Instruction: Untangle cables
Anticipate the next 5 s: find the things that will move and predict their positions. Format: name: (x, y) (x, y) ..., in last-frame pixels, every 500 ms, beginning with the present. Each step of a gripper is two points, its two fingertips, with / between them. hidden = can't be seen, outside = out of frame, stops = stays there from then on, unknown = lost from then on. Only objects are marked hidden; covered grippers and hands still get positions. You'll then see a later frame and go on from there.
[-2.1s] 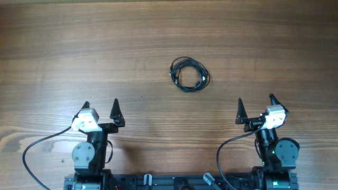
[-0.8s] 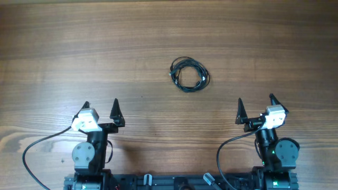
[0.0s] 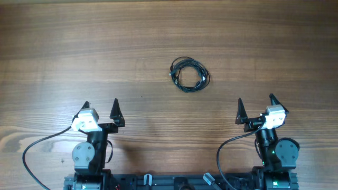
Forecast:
robot's left gripper: (89, 102)/(116, 99) (88, 100)/(115, 98) (86, 100)/(114, 98) (75, 83)/(105, 80) (56, 35)/(96, 35) (72, 4)/(108, 8) (92, 14)/(122, 19) stops
robot's right gripper: (240, 99)/(270, 94) (240, 99)/(270, 94) (240, 99)/(270, 94) (240, 99)/(270, 94) (240, 99)/(270, 94) (240, 99)/(270, 94) (240, 99)/(270, 95) (240, 99)/(270, 95) (235, 100)/(264, 92) (248, 98)/(279, 91) (269, 60)/(308, 54)

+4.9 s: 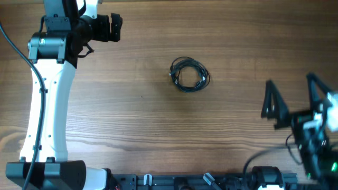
robot's left gripper: (92, 16)/(122, 21) (92, 16)/(122, 21) (98, 18)/(126, 24) (115, 30)/(138, 34) (137, 40)/(156, 45) (150, 48)/(170, 55) (163, 59)/(183, 67) (175, 69)/(192, 78) (171, 66)/(188, 75) (174, 70)/(185, 76) (176, 71)/(177, 72)
robot's right gripper: (269, 74)/(309, 67) (267, 12)/(307, 7) (256, 5)/(291, 1) (252, 13)/(284, 10) (246, 14)/(277, 11) (240, 21)/(268, 17) (235, 25)/(261, 23) stops

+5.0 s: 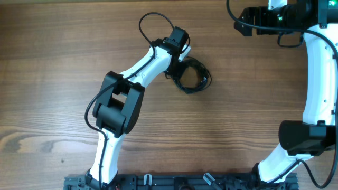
tangled black cables: (191, 75) (184, 71) (173, 60) (178, 46) (179, 43) (183, 35) (186, 32) (188, 30) (188, 32) (191, 32) (197, 31)
robot's left gripper: (176, 71)/(177, 72) (167, 67)/(168, 68) (159, 58)/(160, 58) (163, 46)/(164, 46) (165, 45)/(166, 46) (167, 38)/(168, 39) (170, 36)/(171, 36) (173, 35)/(174, 35) (172, 35)/(173, 35) (162, 29)/(163, 29) (141, 22)/(142, 22)
robot's right gripper: (235, 26)/(261, 24) (235, 26)/(261, 24) (234, 26)/(260, 23) (223, 31)/(247, 25) (216, 37)/(236, 33) (205, 40)/(221, 36) (207, 38)/(219, 35) (206, 35)/(211, 34) (210, 33)/(210, 33) (227, 32)/(227, 32) (247, 31)/(247, 31)

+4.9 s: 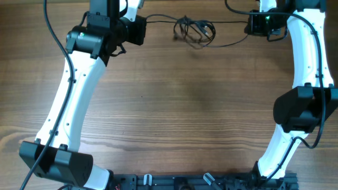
tangled black cables: (195, 31) (201, 35) (204, 38) (197, 40) (186, 40) (180, 43) (183, 47) stops
robot's left gripper: (143, 22)/(144, 23) (124, 18)/(125, 18) (111, 16)/(112, 16) (102, 16)/(102, 16) (82, 17)/(83, 17) (73, 18)/(73, 18) (106, 20)/(106, 20) (130, 22)/(130, 22) (134, 19)/(134, 19) stops
robot's right gripper: (246, 31)/(247, 31) (255, 31)/(255, 31) (265, 33)/(266, 33) (271, 33)/(271, 33) (282, 34)/(282, 34) (288, 35)/(288, 35) (253, 33)/(262, 35) (224, 35)/(243, 35) (201, 47)/(215, 44) (183, 48)/(195, 44) (181, 50)/(190, 48)

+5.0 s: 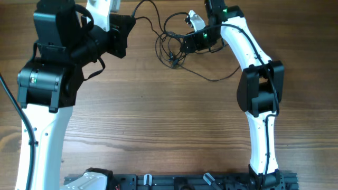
tangled black cables: (183, 49) (182, 50) (182, 50) (206, 38) (208, 38) (203, 55) (203, 56) (200, 57) (198, 57) stops
robot's left gripper: (133, 20)/(133, 20) (133, 20)/(133, 20) (130, 18)/(130, 18) (135, 18)/(135, 18) (132, 24)/(133, 24) (126, 28)/(151, 33) (138, 26)/(161, 32) (141, 14)/(165, 25) (146, 18)/(168, 29) (166, 25)/(182, 37) (175, 33)/(185, 41)
robot's right gripper: (181, 50)/(190, 48) (180, 47)/(180, 47) (181, 47)/(181, 47) (208, 23)/(208, 23) (218, 13)/(218, 13) (222, 11)/(222, 11) (222, 17)/(222, 17) (198, 28)/(198, 28) stops

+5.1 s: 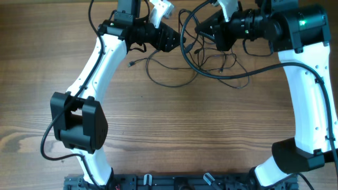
tangled black cables: (196, 56) (196, 56) (196, 56) (194, 56) (189, 55) (188, 55) (186, 55) (182, 57) (177, 56) (172, 55) (173, 55)
robot's left gripper: (175, 31)/(186, 40) (184, 33)/(191, 39) (185, 35)/(187, 37) (176, 36)/(176, 36) (148, 26)/(148, 26) (141, 19)/(141, 19) (136, 16)/(136, 16) (135, 15)/(135, 15) (131, 14)/(131, 14) (118, 8)/(118, 8) (118, 8)/(118, 8)
robot's right gripper: (197, 30)/(197, 29) (196, 30)/(196, 30) (196, 31)/(196, 31) (197, 31)/(198, 31) (213, 25)/(213, 25) (211, 27)/(211, 27) (216, 26)/(216, 25) (209, 37)/(228, 32) (205, 44)/(225, 39) (199, 61)/(208, 58) (172, 75)/(180, 67)

